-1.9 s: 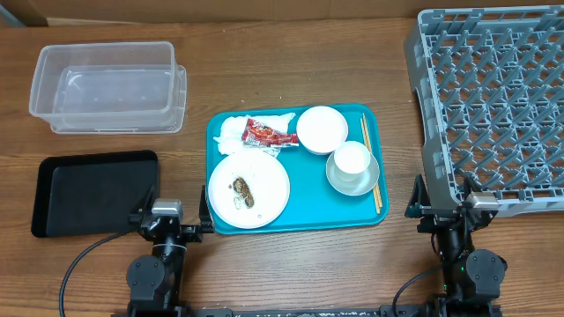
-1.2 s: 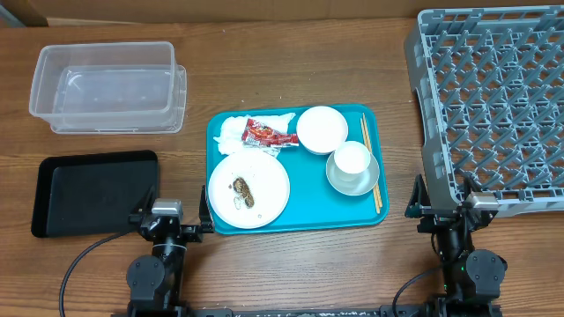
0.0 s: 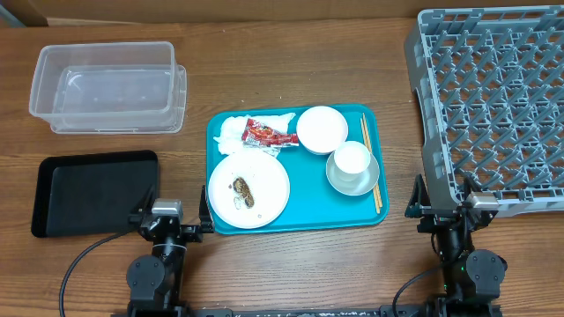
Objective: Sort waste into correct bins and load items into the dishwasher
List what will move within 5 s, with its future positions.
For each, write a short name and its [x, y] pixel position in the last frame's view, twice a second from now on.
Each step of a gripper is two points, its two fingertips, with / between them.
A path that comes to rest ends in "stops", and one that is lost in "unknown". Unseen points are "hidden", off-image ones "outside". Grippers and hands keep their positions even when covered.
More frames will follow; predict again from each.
white plate: [248, 189] [248, 189] [248, 189] [248, 189] [248, 189] [248, 189] [248, 188] [247, 187] [247, 186] [227, 181] [179, 163]
brown food scrap: [243, 191] [243, 191] [243, 191] hidden hidden [243, 191] [242, 190] [241, 190] [240, 188] [218, 185] hidden
white rice: [250, 180] [250, 180] [250, 180] [250, 180] [250, 180] [250, 180] [250, 180] [250, 179] [249, 176] [230, 172] hidden
robot's left gripper: [155, 185]/[203, 187] [214, 185]/[242, 207] [216, 191]/[249, 201] [239, 191]/[280, 196] [259, 191]/[304, 203] [275, 203]/[298, 209] [278, 198]/[294, 202] [283, 199]/[285, 200] [284, 193]/[284, 193] [269, 188]/[269, 188] [224, 149]/[224, 149]

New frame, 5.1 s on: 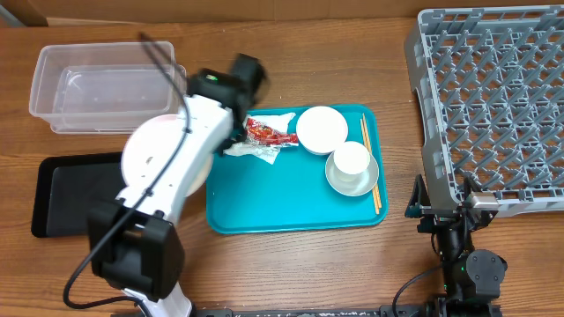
white plate: [167, 158] [120, 180] [125, 177] [123, 171] [107, 164] [110, 151] [108, 151] [145, 156] [238, 165] [268, 192] [262, 198]
brown food scrap: hidden hidden [114, 199] [119, 192] [100, 203] [100, 203] [100, 203] [100, 203] hidden [100, 203] [100, 203]
white rice: hidden [125, 179] [117, 185] [112, 186] [111, 194] stops
robot's left gripper: [209, 144]/[209, 144] [154, 148]/[154, 148] [138, 140]/[138, 140] [118, 132]/[118, 132] [92, 132]/[92, 132] [95, 125]/[95, 125] [94, 126]/[94, 126] [121, 128]/[121, 128] [272, 153]/[272, 153] [317, 198]/[317, 198] [300, 202]/[301, 202]

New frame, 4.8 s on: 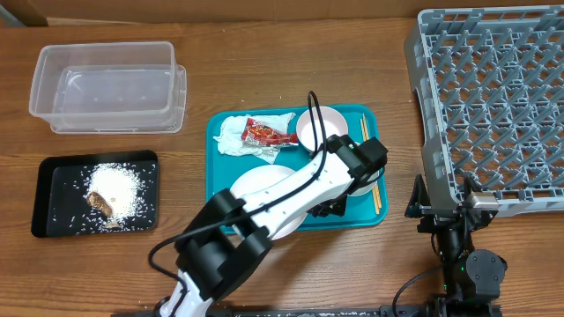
white plate: [269, 202] [251, 194] [249, 189] stops
red wrapper: [268, 135] [268, 135] [268, 135] [268, 135] [268, 135] [268, 135] [268, 135] [268, 135] [272, 137] [271, 138] [247, 115]
robot's left gripper: [308, 207]/[308, 207] [290, 197]/[295, 197] [263, 164]/[305, 165] [242, 143]/[279, 125] [256, 158]/[285, 135] [262, 148]/[280, 133] [256, 146]/[269, 135] [254, 151]/[266, 139] [259, 144]/[263, 139] [253, 144]/[253, 143] [246, 106]/[246, 105]

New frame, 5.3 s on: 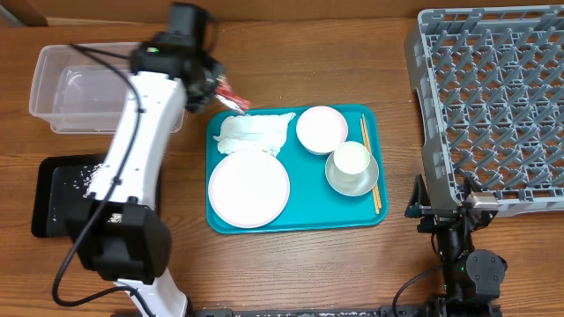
red wrapper: [227, 94] [142, 83] [126, 105] stops
robot's left gripper: [203, 86]/[203, 86] [108, 80]/[109, 74] [97, 103]/[112, 63] [211, 102]/[243, 82] [255, 132]/[287, 130] [253, 144]/[280, 145] [263, 147]/[263, 147] [261, 124]/[266, 124] [256, 147]/[280, 147] [259, 146]/[278, 146] [264, 149]/[272, 149]

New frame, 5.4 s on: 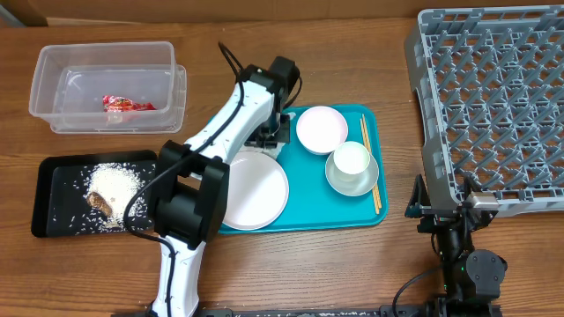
crumpled white tissue: [249, 142] [202, 113] [155, 85] hidden hidden [130, 114] stops
white paper napkin: [256, 134] [256, 134] [256, 134] [256, 134] [256, 134] [256, 134] [257, 134] [258, 134] [246, 117] [179, 43] [108, 66]
robot's left gripper: [267, 145]/[267, 145] [249, 102]/[249, 102] [165, 71]/[165, 71] [102, 87]/[124, 66] [146, 86]/[177, 65] [243, 93]/[270, 86] [247, 130]/[271, 124] [255, 133]/[261, 131] [251, 119]/[251, 119] [155, 33]/[156, 33] [88, 62]/[91, 59]

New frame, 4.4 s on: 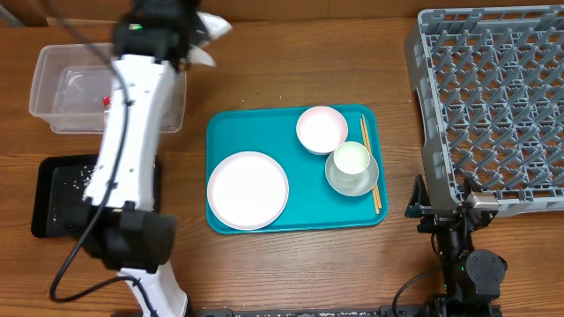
white paper napkin: [196, 40] [110, 58] [102, 84] [96, 86] stops
robot's left gripper: [178, 33]/[178, 33] [94, 56]/[94, 55] [97, 79]/[111, 65] [62, 65]/[93, 25] [17, 88]/[49, 40] stops
robot's right gripper: [419, 176]/[466, 177] [419, 176]/[466, 177] [419, 176]/[466, 177] [419, 176]/[466, 177] [419, 176]/[466, 177] [419, 176]/[466, 177] [381, 207]/[405, 179] [403, 195]/[409, 179] [395, 131]/[437, 141] [336, 150]/[382, 145] [315, 151]/[352, 148]

